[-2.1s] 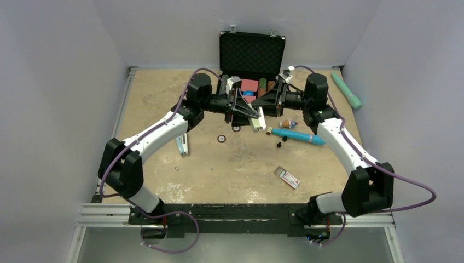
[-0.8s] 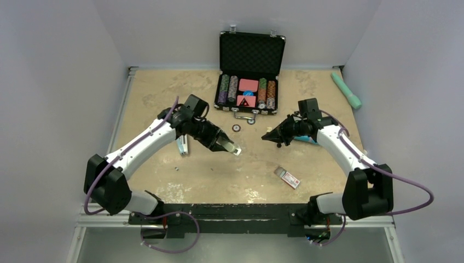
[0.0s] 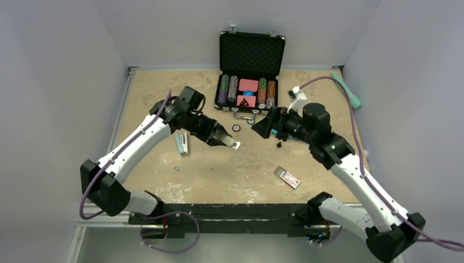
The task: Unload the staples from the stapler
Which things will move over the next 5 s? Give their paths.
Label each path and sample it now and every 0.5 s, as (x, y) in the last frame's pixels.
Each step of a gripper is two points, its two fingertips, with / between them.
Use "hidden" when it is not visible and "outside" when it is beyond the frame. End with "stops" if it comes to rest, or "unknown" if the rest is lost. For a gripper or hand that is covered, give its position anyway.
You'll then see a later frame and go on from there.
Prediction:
pale green stapler: (228, 141) (225, 129) (220, 127) (221, 126) (222, 126) (223, 123) (224, 122) (222, 125) (213, 137) (210, 145) (200, 146)
robot's left gripper: (227, 143)/(230, 137) (224, 133)/(227, 125) (221, 131)/(224, 123) (222, 131)/(224, 124) (222, 129)/(225, 122) (223, 125)/(226, 118) (223, 125)/(226, 118) (223, 127)/(225, 120) (214, 141)/(217, 134) (211, 152)/(215, 146) (201, 154)/(206, 148)
robot's right gripper: (253, 126)/(269, 124) (263, 129)/(279, 116) (243, 138)/(256, 117) (231, 135)/(244, 115) (226, 137)/(238, 118) (221, 133)/(232, 114) (223, 124)/(226, 119) (223, 127)/(227, 120) (218, 145)/(220, 138) (219, 158)/(221, 152) (216, 164)/(218, 158)

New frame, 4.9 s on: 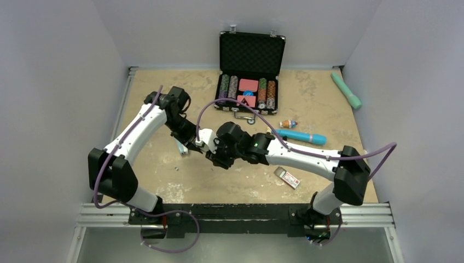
pale green stapler: (201, 145) (198, 148) (197, 151) (199, 152) (201, 152) (203, 145) (207, 137) (205, 128) hidden hidden (198, 125)
robot's left gripper: (202, 153)/(207, 147) (193, 159)/(200, 155) (189, 163)/(196, 160) (192, 162)/(199, 160) (195, 162)/(202, 161) (203, 151)/(210, 149) (214, 142)/(220, 138) (212, 130)/(220, 126) (204, 131)/(212, 129) (203, 135)/(210, 132) (197, 130)/(203, 128)
robot's right gripper: (215, 162)/(217, 156) (216, 172)/(218, 166) (215, 177)/(217, 172) (215, 179)/(218, 174) (214, 180)/(218, 176) (214, 165)/(218, 160) (212, 153)/(217, 147) (209, 135)/(214, 130) (204, 138)/(212, 130) (213, 132)/(233, 120) (222, 139)/(241, 127)

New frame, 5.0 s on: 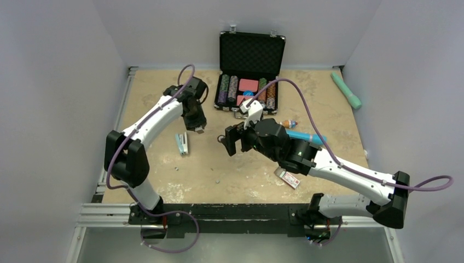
pale green stapler: (198, 125) (196, 133) (198, 151) (198, 150) hidden (190, 145) (190, 145) (190, 145) (190, 145) (190, 145) hidden
robot's left gripper: (197, 130)/(203, 128) (193, 138)/(199, 137) (186, 152)/(202, 150) (189, 150)/(199, 148) (200, 173)/(203, 172) (197, 151)/(199, 150) (192, 132)/(206, 130) (172, 138)/(193, 134) (160, 157)/(180, 156) (153, 160)/(175, 158) (131, 158)/(154, 152)
robot's right gripper: (222, 139)/(242, 127) (229, 142)/(248, 130) (231, 143)/(250, 131) (235, 143)/(254, 132) (237, 144)/(256, 135) (238, 148)/(258, 140) (237, 147)/(257, 140) (228, 148)/(248, 141) (210, 167)/(228, 162) (187, 171)/(205, 168) (178, 167)/(191, 162)

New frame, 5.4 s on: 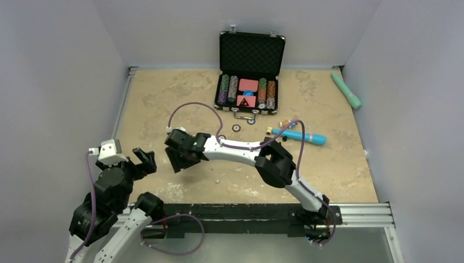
robot's left gripper: (129, 158)/(152, 151) (132, 156)/(155, 151) (133, 155)/(157, 151) (133, 156)/(157, 151) (133, 156)/(157, 151) (134, 156)/(157, 151) (134, 156)/(158, 151) (134, 156)/(158, 151) (134, 156)/(158, 152) (138, 155)/(161, 151) (134, 155)/(157, 150)
robot's right gripper: (176, 170)/(188, 164) (169, 170)/(179, 164) (170, 171)/(179, 165) (172, 171)/(178, 166) (172, 169)/(176, 166) (173, 169)/(177, 166) (174, 169)/(178, 166) (174, 169)/(177, 167) (175, 169)/(176, 169) (185, 173)/(186, 172) (188, 172)/(189, 171)

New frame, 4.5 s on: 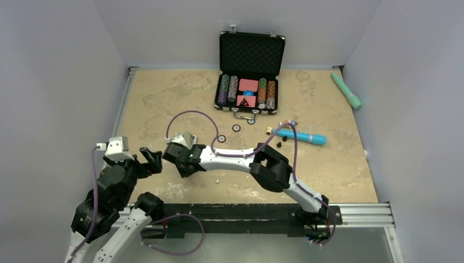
robot's right gripper: (185, 173)/(186, 172) (188, 171)/(189, 171) (215, 168)/(215, 168) (249, 173)/(250, 173) (266, 168)/(267, 168) (277, 171)/(278, 171) (281, 167)/(281, 168) stops

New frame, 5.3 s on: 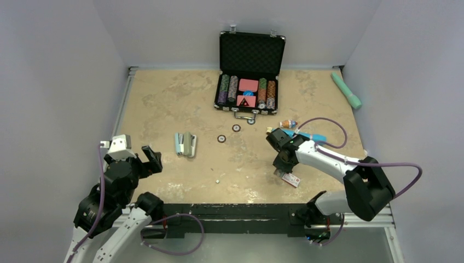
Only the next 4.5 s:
robot's right gripper: (279, 167)/(283, 170) (273, 151)/(276, 153) (232, 162)/(236, 162) (213, 179)/(217, 178) (216, 187)/(221, 185) (215, 181)/(222, 178) (219, 179)/(226, 176) (219, 180)/(224, 178) (221, 180)/(224, 179) (223, 179)/(226, 178)

